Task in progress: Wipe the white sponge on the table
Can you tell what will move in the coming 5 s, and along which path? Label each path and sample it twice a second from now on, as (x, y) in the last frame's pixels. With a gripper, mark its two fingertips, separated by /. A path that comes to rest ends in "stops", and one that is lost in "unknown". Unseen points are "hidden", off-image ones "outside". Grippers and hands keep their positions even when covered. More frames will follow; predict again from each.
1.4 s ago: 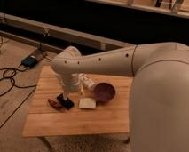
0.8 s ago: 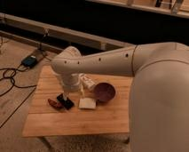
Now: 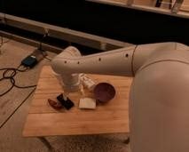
robot's right gripper: (66, 100)/(84, 98) (66, 100)/(84, 98) (66, 100)/(84, 98) (64, 99)/(83, 97) (64, 98)/(82, 95) (67, 97)/(83, 95) (69, 99)/(84, 98) (72, 101)/(87, 100) (74, 102)/(89, 101) (77, 102)/(91, 101) (79, 103)/(93, 101)

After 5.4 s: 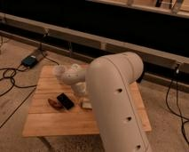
white sponge: (90, 104) (90, 104) (90, 104) (88, 104) (86, 101) (81, 97) (75, 102) (76, 110) (81, 119) (88, 121) (94, 118)
robot's right gripper: (79, 104)/(93, 102) (84, 104)/(89, 103) (85, 103)/(86, 103) (83, 102)/(84, 102) (82, 99)/(83, 99) (76, 93)/(77, 93) (70, 98)/(71, 98) (71, 107)/(72, 107) (76, 116)/(77, 116) (85, 120)/(86, 120) (90, 115)/(91, 115)

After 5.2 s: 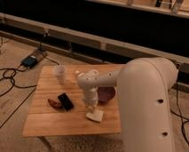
white sponge: (95, 116) (91, 108) (84, 107) (81, 113) (78, 120) (85, 124) (92, 123) (98, 120) (98, 114) (93, 109) (84, 110)
robot's right gripper: (91, 112)/(92, 112) (86, 105)/(88, 105) (80, 104)/(81, 104) (71, 109)/(72, 109) (71, 117)/(72, 117) (80, 121)/(82, 121) (89, 119)/(90, 120) (95, 116)/(96, 116) (95, 110)/(96, 111) (90, 106)/(91, 106) (78, 106)/(80, 106)

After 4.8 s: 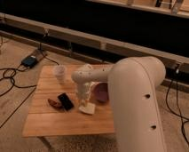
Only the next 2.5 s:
white sponge: (87, 108) (79, 113) (77, 121) (80, 126) (86, 124) (91, 118)
robot's right gripper: (83, 105)/(85, 105) (74, 110)/(75, 110) (71, 120)/(72, 120) (79, 126)/(80, 126) (89, 124)/(90, 124) (91, 116)/(93, 116)

